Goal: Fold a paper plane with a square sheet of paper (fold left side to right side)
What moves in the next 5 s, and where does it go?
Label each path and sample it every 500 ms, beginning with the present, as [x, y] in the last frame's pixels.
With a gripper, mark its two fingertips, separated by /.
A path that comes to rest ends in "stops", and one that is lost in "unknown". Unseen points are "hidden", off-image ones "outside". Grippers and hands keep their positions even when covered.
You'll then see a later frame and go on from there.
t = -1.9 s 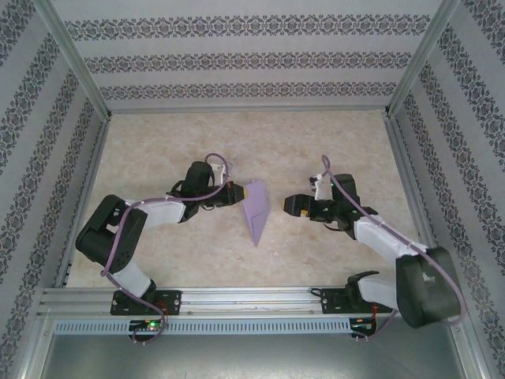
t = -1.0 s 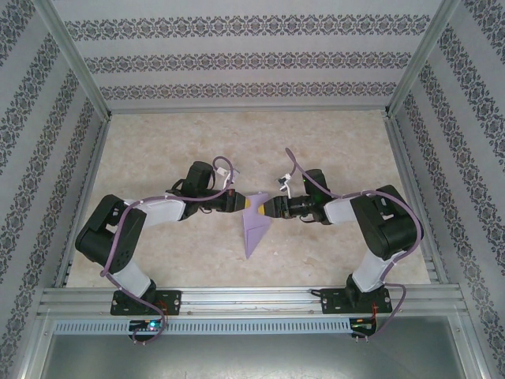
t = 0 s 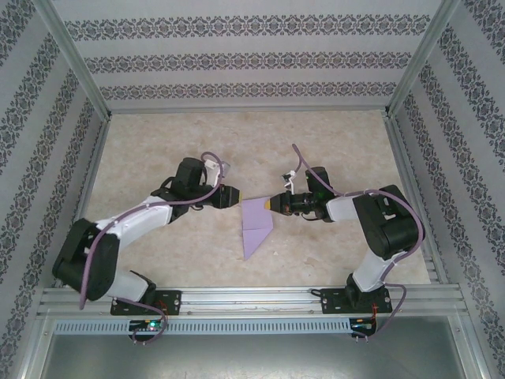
purple folded paper: [256, 222] hidden [258, 220] [258, 220] [258, 220] [259, 221] [260, 221] [261, 219] [266, 217] stops
robot's left gripper: [235, 195]/[241, 196] [245, 219]/[252, 224] [260, 235]/[268, 243] [252, 235]/[261, 243] [250, 235]/[258, 242] [253, 237]/[254, 238] [253, 237]/[253, 237] [257, 234]/[257, 234] [264, 233]/[264, 233] stops
robot's right gripper: [265, 206]/[265, 206] [269, 207]/[269, 207] [270, 206]/[270, 206] [270, 205]/[270, 205] [270, 205]/[270, 205] [271, 207]/[271, 208] [287, 195]/[293, 201] [292, 203]/[300, 208] [284, 209]/[292, 213] [277, 210]/[284, 214] [274, 211]/[280, 215]

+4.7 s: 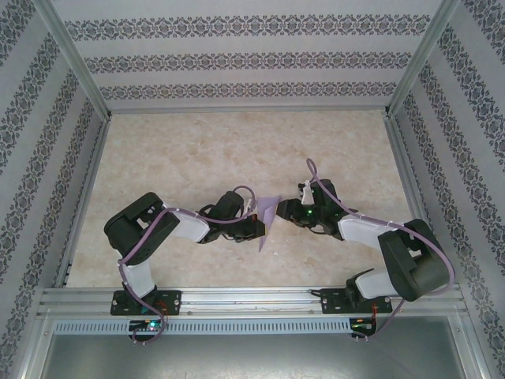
robot's left gripper: [266, 232]/[266, 232] [267, 231]/[267, 231] [267, 231]/[267, 231] [266, 231]/[268, 230] [263, 225]/[268, 223] [261, 222]/[267, 219] [263, 221]/[265, 221] stops

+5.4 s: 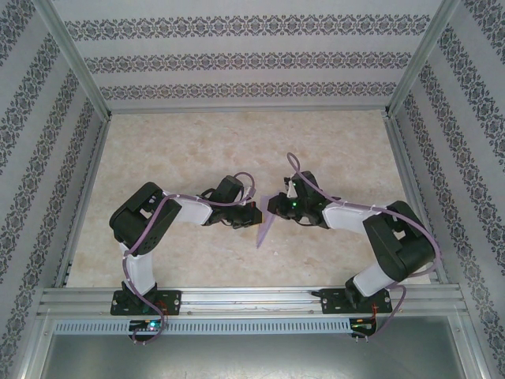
robot's left gripper: [263, 222]/[263, 222] [263, 222]/[263, 222] [263, 222]/[263, 221] [262, 221]/[264, 220] [255, 209]/[256, 209] [265, 227]/[266, 227] [264, 231]/[265, 231] stops
robot's right gripper: [268, 208]/[270, 208] [269, 213]/[271, 213] [272, 214]/[272, 214] [274, 215]/[274, 215] [274, 215]/[274, 215] [274, 215]/[274, 215] [274, 215]/[274, 215] [274, 214]/[274, 214] [271, 217]/[271, 217] [266, 218]/[266, 218] [268, 220]/[268, 220]

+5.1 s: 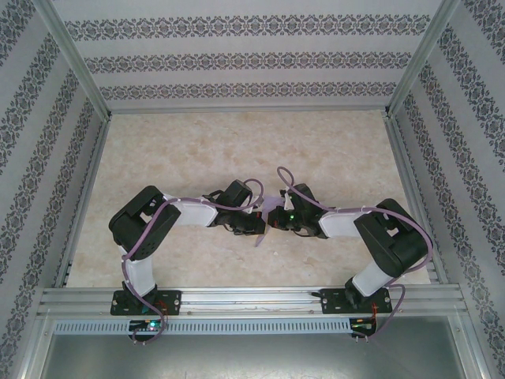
robot's right gripper: [269, 220]/[269, 220] [270, 218]/[270, 218] [282, 205]/[282, 205] [285, 201]/[285, 201] [296, 184]/[296, 184] [277, 212]/[277, 212] [266, 221]/[266, 221] stops

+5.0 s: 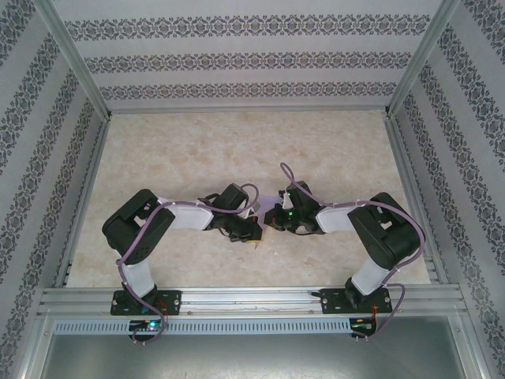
robot's left gripper: [262, 240]/[262, 240] [261, 241]/[261, 241] [259, 242]/[260, 242] [255, 241]/[255, 241] [262, 241]/[262, 241] [261, 242]/[261, 242] [260, 245]/[260, 245] [254, 251]/[254, 251] [262, 239]/[262, 239] stops
robot's right gripper: [263, 223]/[263, 223] [263, 223]/[263, 223] [263, 223]/[263, 223] [263, 223]/[263, 223] [263, 223]/[263, 223] [263, 223]/[263, 223] [263, 223]/[263, 223] [263, 224]/[263, 224] [263, 223]/[263, 223] [262, 222]/[262, 222] [264, 209]/[264, 209]

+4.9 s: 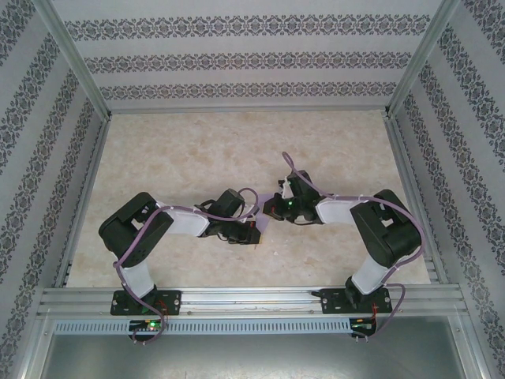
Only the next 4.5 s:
robot's left gripper: [260, 242]/[260, 242] [260, 241]/[260, 241] [272, 227]/[272, 227] [270, 234]/[270, 234] [266, 240]/[266, 240] [260, 247]/[260, 247] [255, 250]/[255, 250] [244, 216]/[246, 217] [209, 197]/[221, 200] [202, 197]/[214, 201]
robot's right gripper: [263, 212]/[263, 212] [268, 212]/[268, 212] [268, 213]/[268, 213] [268, 213]/[268, 213] [269, 213]/[269, 213] [270, 213]/[270, 213] [271, 212]/[271, 212] [275, 198]/[283, 201] [273, 209]/[292, 214] [262, 206]/[279, 208]

